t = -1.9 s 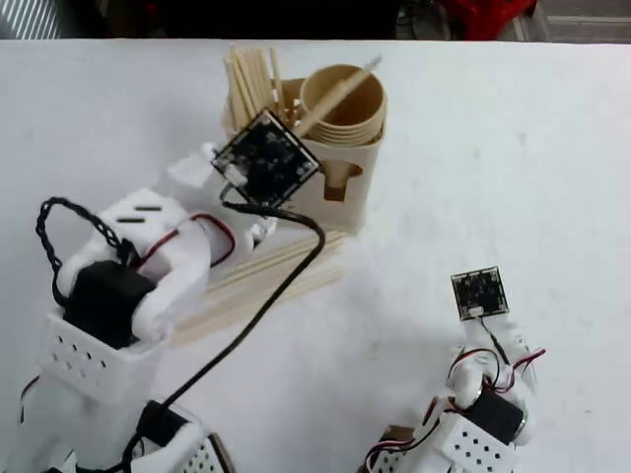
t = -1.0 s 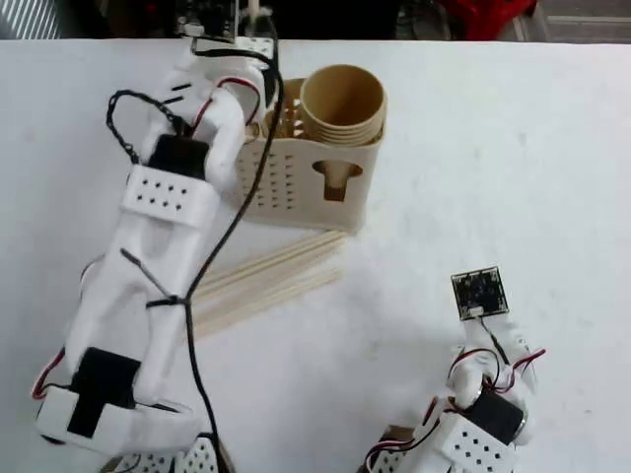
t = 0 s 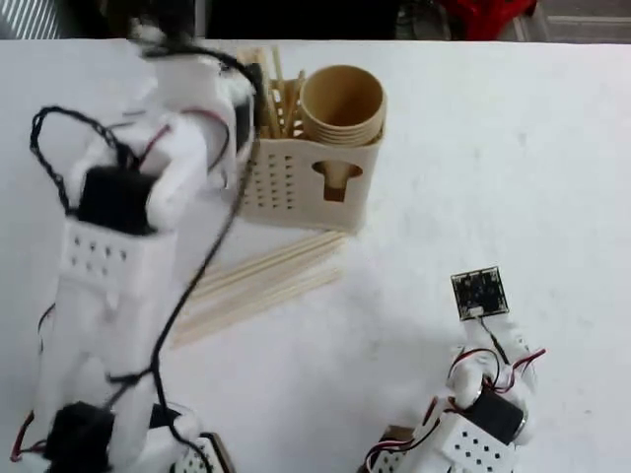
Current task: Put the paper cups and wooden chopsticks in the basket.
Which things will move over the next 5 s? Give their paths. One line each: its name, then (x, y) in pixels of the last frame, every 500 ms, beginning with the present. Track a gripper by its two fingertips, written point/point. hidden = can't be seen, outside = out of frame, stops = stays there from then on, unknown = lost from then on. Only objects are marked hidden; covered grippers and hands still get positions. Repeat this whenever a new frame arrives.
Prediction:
wooden chopstick: (256, 308) (256, 308) (256, 308) (259, 304) (263, 298) (262, 268) (271, 179) (260, 79) (237, 56) (231, 71) (240, 113)
left gripper: (217, 102)/(248, 102) (270, 244)/(289, 264) (274, 268)/(290, 290) (279, 283)/(289, 301) (282, 283)/(287, 293) (277, 254)/(283, 262) (273, 168)/(282, 176) (256, 70)/(267, 75) (230, 40)/(242, 42) (217, 46)/(236, 46) (200, 61)/(235, 61)

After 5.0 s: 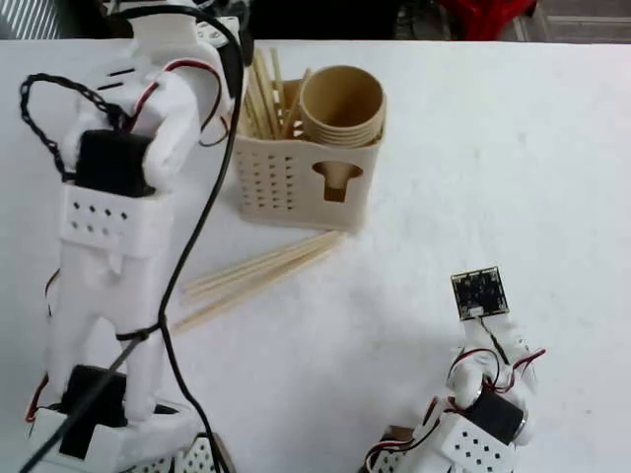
wooden chopstick: (254, 287) (254, 287) (254, 287) (257, 284) (258, 277) (250, 217) (237, 121) (232, 70) (257, 108) hidden (288, 151)
left gripper: (200, 61)/(235, 61) (268, 221)/(287, 239) (265, 254)/(281, 275) (270, 268)/(279, 283) (271, 265)/(277, 274) (258, 204)/(266, 211) (238, 106)/(248, 110) (220, 49)/(234, 52) (214, 66)/(237, 68) (245, 168)/(270, 180) (267, 262)/(283, 280)

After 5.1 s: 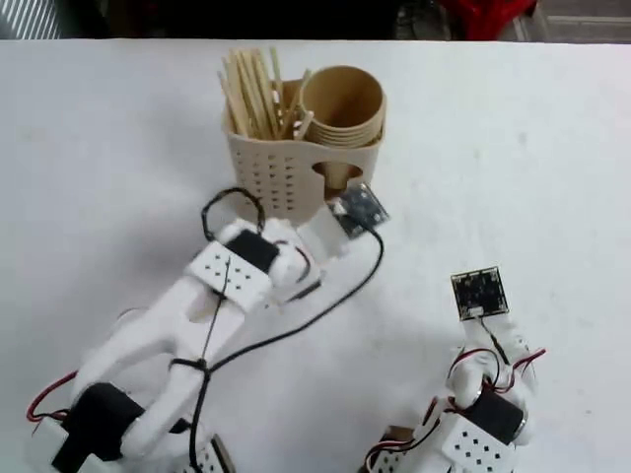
left gripper: (269, 275)/(283, 294) (271, 271)/(284, 290) (271, 271)/(284, 290) (271, 271)/(284, 290) (271, 263)/(284, 283) (279, 263)/(290, 280) (283, 263)/(291, 278) (273, 274)/(280, 284) (237, 286)/(247, 301) stops

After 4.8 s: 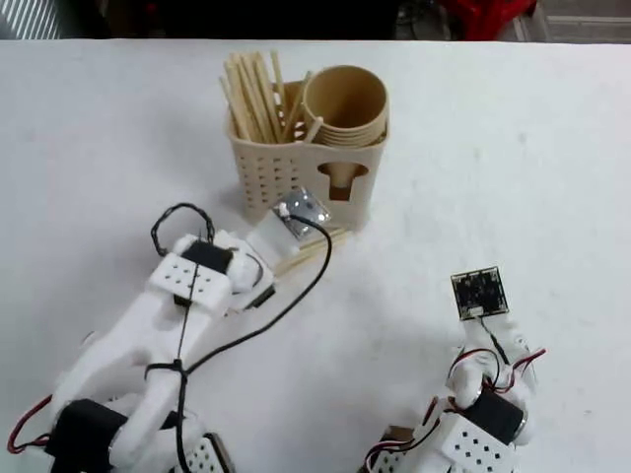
wooden chopstick: (250, 285) (250, 285) (234, 275) (218, 265) (246, 139) (272, 59) (282, 70) (292, 84) stops
left gripper: (232, 284)/(247, 305) (242, 278)/(255, 298) (233, 266)/(245, 281) (225, 253)/(234, 264) (244, 141)/(254, 147) (258, 61)/(271, 65) (251, 56)/(273, 59) (234, 94)/(264, 101) (229, 170)/(254, 186) (246, 236)/(266, 259) (259, 259)/(274, 283)

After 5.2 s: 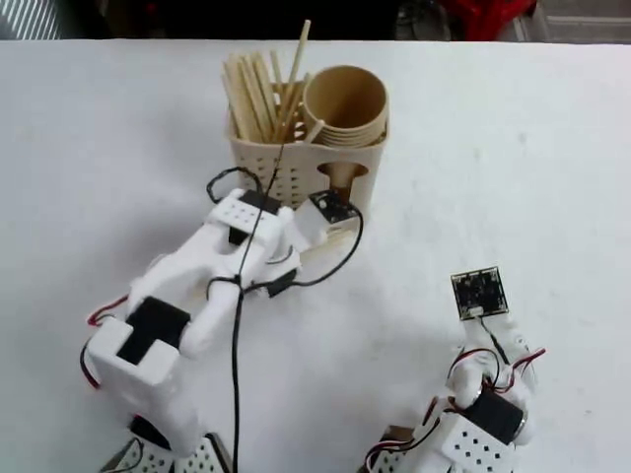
beige plastic basket: (307, 157) (309, 153) (314, 109) (310, 107) stops
stack of brown paper cups: (345, 118) (346, 111) (350, 59) (343, 56) stops
wooden chopstick: (267, 110) (268, 104) (274, 64) hidden hidden hidden hidden hidden hidden hidden hidden
wooden chopstick: (243, 117) (244, 109) (258, 66) hidden hidden hidden hidden hidden hidden hidden hidden
wooden chopstick: (296, 156) (298, 149) (307, 69) hidden hidden hidden hidden hidden hidden hidden hidden
wooden chopstick: (292, 84) (294, 76) (296, 41) (282, 20) (283, 30) (284, 39) stops
bundle of wooden chopsticks: (261, 107) (262, 101) (275, 59) (277, 67) stops
left gripper: (263, 256)/(276, 280) (245, 234)/(256, 249) (225, 234)/(237, 246) (225, 234)/(237, 246) (225, 234)/(237, 246) (225, 234)/(237, 246) (222, 233)/(234, 245) (204, 224)/(217, 235) (158, 204)/(175, 207) (223, 139)/(239, 144) (287, 138)/(301, 145)
right gripper: (471, 326)/(483, 323) (471, 326)/(483, 323) (471, 326)/(483, 323) (471, 326)/(483, 323) (471, 326)/(483, 323) (471, 326)/(483, 323) (471, 326)/(483, 323) (464, 325)/(475, 321) (431, 318)/(441, 311) stops

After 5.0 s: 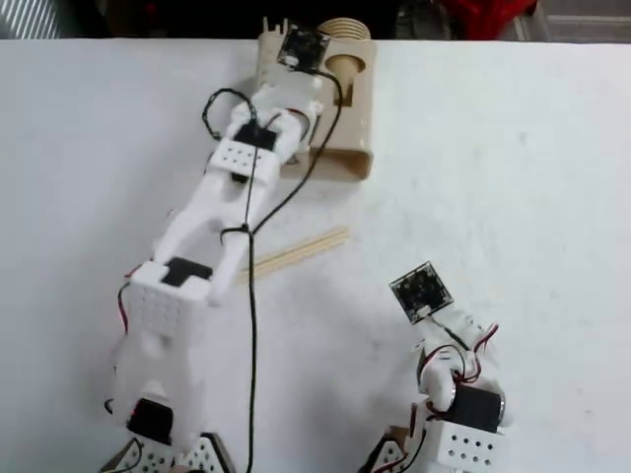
stack of brown paper cups: (343, 56) (343, 56) (337, 47) (330, 39) (325, 32) stops
wooden chopstick: (284, 39) (284, 39) (279, 39) (275, 39) (271, 39) stops
bundle of wooden chopsticks: (277, 67) (277, 67) (274, 64) (271, 61) (268, 59) stops
left gripper: (287, 138)/(301, 145) (280, 158)/(294, 166) (281, 178)/(294, 189) (282, 198)/(295, 213) (277, 216)/(289, 234) (245, 228)/(257, 241) (213, 241)/(226, 248) (188, 254)/(202, 258) (191, 275)/(204, 279) (192, 288)/(205, 292) (192, 288)/(205, 292)

